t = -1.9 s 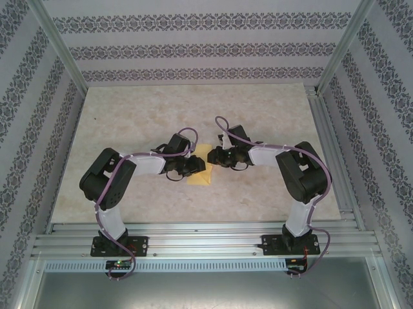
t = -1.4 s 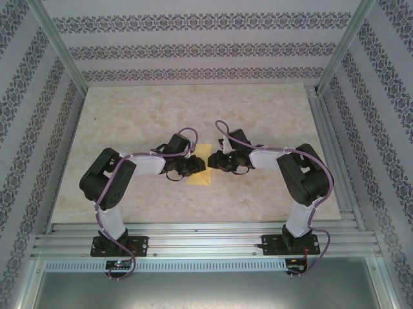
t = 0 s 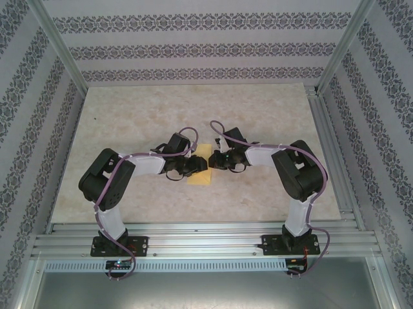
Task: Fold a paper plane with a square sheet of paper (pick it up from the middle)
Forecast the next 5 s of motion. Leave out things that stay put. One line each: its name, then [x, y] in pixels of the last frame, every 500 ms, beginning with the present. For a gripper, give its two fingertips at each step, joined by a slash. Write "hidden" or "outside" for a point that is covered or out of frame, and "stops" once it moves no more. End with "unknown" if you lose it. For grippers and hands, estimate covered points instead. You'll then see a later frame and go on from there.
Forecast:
robot's right gripper: [209, 166]/[210, 166] [208, 165]/[209, 166] [208, 165]/[208, 165] [208, 165]/[208, 165] [207, 164]/[207, 164] [206, 164]/[207, 164] [207, 152]/[209, 152] [202, 174]/[203, 174] [205, 179]/[205, 179] stops

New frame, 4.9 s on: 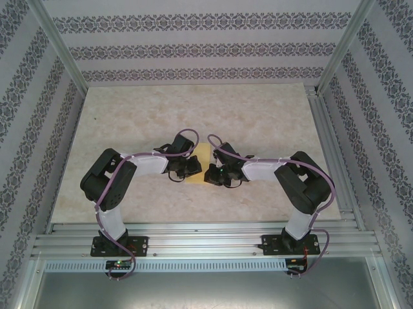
robot's left gripper: [198, 173]/[199, 172] [198, 173]/[199, 172] [198, 173]/[199, 172] [199, 171]/[202, 170] [198, 172]/[201, 171] [191, 164]/[194, 163] [184, 160]/[187, 159] [189, 157]/[192, 156] [192, 167]/[194, 166] stops
robot's right gripper: [205, 181]/[206, 182] [204, 177]/[205, 178] [205, 179]/[205, 179] [205, 181]/[206, 181] [205, 181]/[206, 181] [206, 181]/[207, 181] [206, 181]/[207, 181] [206, 181]/[207, 181] [205, 180]/[206, 180] [199, 168]/[200, 168] [198, 172]/[199, 172]

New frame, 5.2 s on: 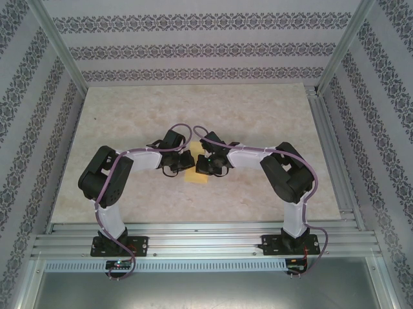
robot's right gripper: [198, 173]/[199, 173] [202, 179]/[203, 179] [210, 184]/[211, 184] [204, 158]/[206, 159] [205, 161]/[207, 162] [202, 154]/[205, 154] [204, 161]/[207, 162] [207, 162]/[209, 163] [206, 162]/[210, 163] [205, 162]/[207, 163] [210, 164]/[211, 165]

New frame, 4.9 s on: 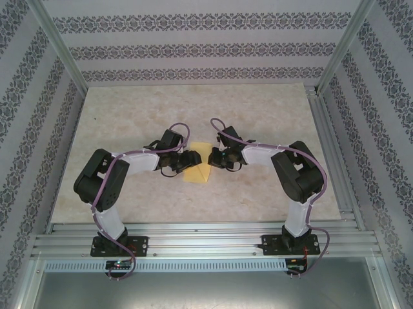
yellow paper sheet: [198, 162] [199, 162] [199, 162] [192, 150] [159, 140] [167, 145] [174, 150] [180, 154] [182, 154] [183, 154] [188, 154]
robot's left gripper: [191, 168]/[200, 163] [194, 167]/[200, 164] [197, 164]/[198, 164] [185, 149]/[186, 149] [169, 140]/[170, 141] [180, 161]/[182, 161] [188, 163]/[197, 167] [190, 164]/[201, 168] [193, 150]/[208, 153] [157, 157]/[173, 152] [155, 159]/[173, 152]
robot's right gripper: [209, 164]/[210, 164] [209, 164]/[210, 164] [209, 164]/[212, 165] [221, 145]/[238, 152] [239, 148]/[258, 157] [247, 150]/[265, 162] [246, 153]/[264, 165] [246, 153]/[263, 165] [230, 155]/[246, 164] [186, 160]/[198, 165] [191, 166]/[191, 166]

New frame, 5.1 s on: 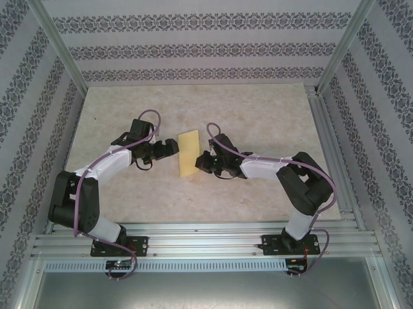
yellow paper sheet: [189, 153] [194, 156] [198, 159] stops
robot's left gripper: [158, 158]/[176, 151] [184, 159]/[195, 155] [191, 163]/[196, 161] [190, 164]/[195, 163] [190, 164]/[196, 162] [187, 150]/[193, 148] [188, 150]/[193, 150] [188, 157]/[192, 156] stops
robot's right gripper: [195, 166]/[195, 166] [204, 169]/[204, 169] [205, 173]/[209, 176] [206, 172]/[208, 174] [205, 171]/[205, 171] [204, 169]/[204, 169] [209, 172]/[209, 172] [207, 171]/[208, 171] [197, 163]/[197, 164] stops

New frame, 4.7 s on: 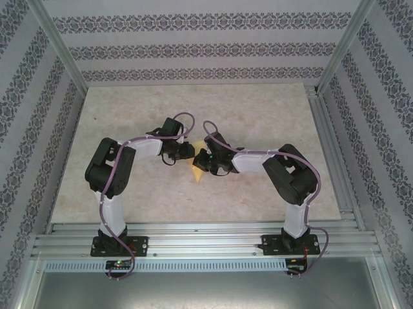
robot's left gripper: [189, 157]/[193, 156] [189, 157]/[193, 156] [189, 157]/[193, 156] [189, 157]/[193, 156] [189, 157]/[193, 156] [188, 156]/[193, 155] [181, 153]/[186, 151] [182, 160]/[187, 158] [189, 164]/[190, 163] [191, 166]/[191, 166] [192, 166]/[192, 166]

